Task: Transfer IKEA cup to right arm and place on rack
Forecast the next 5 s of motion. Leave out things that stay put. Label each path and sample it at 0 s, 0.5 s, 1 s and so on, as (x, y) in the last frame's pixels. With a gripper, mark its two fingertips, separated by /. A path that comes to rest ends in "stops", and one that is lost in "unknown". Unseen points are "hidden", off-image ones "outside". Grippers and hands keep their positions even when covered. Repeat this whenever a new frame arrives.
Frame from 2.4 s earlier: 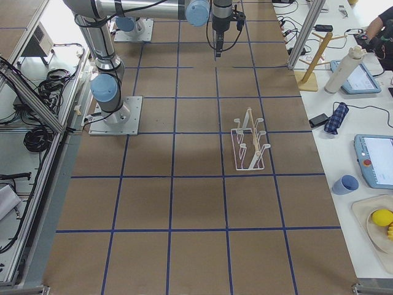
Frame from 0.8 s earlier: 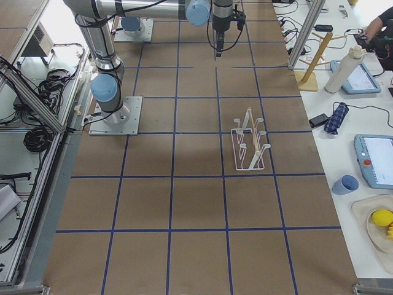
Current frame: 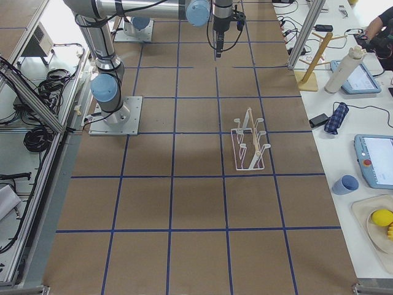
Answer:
robot's left gripper: outside outside outside/(207, 2) (211, 1)/(205, 5) (210, 4)/(204, 8) (208, 5)/(207, 6) outside outside (230, 2)/(230, 2) (230, 4)/(231, 4) (227, 8)/(227, 7)
robot's right gripper: (218, 45)/(218, 57) (218, 45)/(218, 57) (218, 45)/(218, 57) (218, 45)/(218, 57) (218, 45)/(218, 57) (218, 46)/(218, 57) (218, 45)/(218, 57) (218, 45)/(217, 58) (221, 42)/(218, 58) (226, 29)/(219, 47) (235, 13)/(223, 31)

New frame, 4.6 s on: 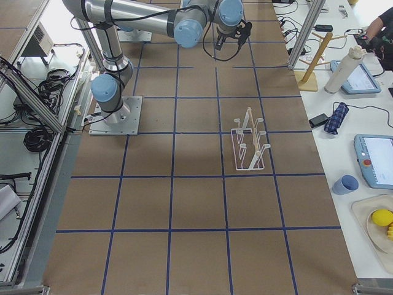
light blue cup: hidden hidden hidden hidden hidden hidden hidden hidden hidden (222, 49) (227, 71)
robot's left gripper: (230, 5)/(230, 5) (226, 8)/(226, 8) (222, 10)/(222, 9) (221, 12)/(221, 11) (221, 12)/(221, 12) (221, 13)/(221, 12) (221, 15)/(223, 8) (224, 15)/(230, 0) (220, 22)/(226, 12) (219, 20)/(222, 20) outside/(223, 6)
robot's right gripper: (228, 26)/(220, 44) (236, 13)/(223, 29) (239, 10)/(223, 23) (236, 6)/(220, 17) (234, 5)/(218, 17) (232, 6)/(220, 15) (232, 7)/(221, 15) (234, 8)/(223, 17) (235, 24)/(226, 33) (229, 46)/(221, 55) (230, 71)/(227, 80)

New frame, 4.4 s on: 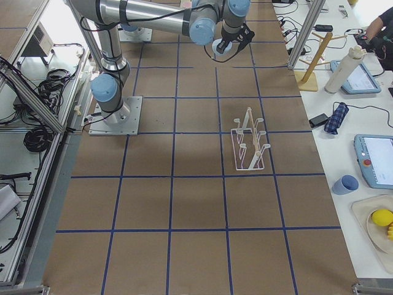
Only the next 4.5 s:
light blue cup: (222, 46) (227, 68) (232, 91) (236, 109) (239, 114) (239, 119) (235, 123) (234, 126) stops
robot's left gripper: (218, 22)/(221, 21) (223, 1)/(223, 8) outside outside stops
robot's right gripper: (229, 43)/(222, 52) (230, 69)/(226, 78) (239, 88)/(239, 97) (241, 101)/(243, 110) (245, 105)/(246, 115) (244, 110)/(246, 120) (243, 107)/(246, 121) (238, 86)/(240, 99) (226, 55)/(229, 67) (218, 39)/(218, 51)

